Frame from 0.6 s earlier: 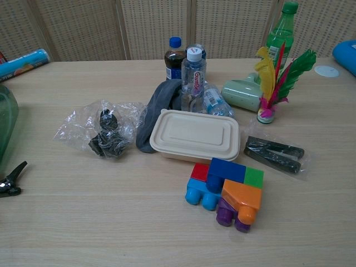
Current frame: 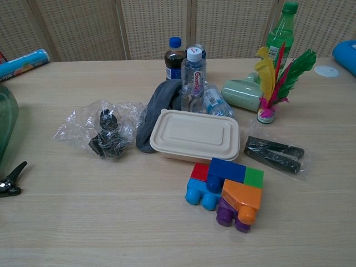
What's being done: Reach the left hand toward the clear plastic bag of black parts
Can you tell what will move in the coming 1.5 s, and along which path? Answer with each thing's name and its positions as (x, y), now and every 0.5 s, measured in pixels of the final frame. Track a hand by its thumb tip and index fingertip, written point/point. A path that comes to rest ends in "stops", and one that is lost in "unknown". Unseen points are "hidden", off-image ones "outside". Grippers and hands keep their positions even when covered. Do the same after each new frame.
five-fingered robot hand: outside (39, 120)/(86, 76) (79, 137)/(128, 105) (86, 149)/(132, 120)

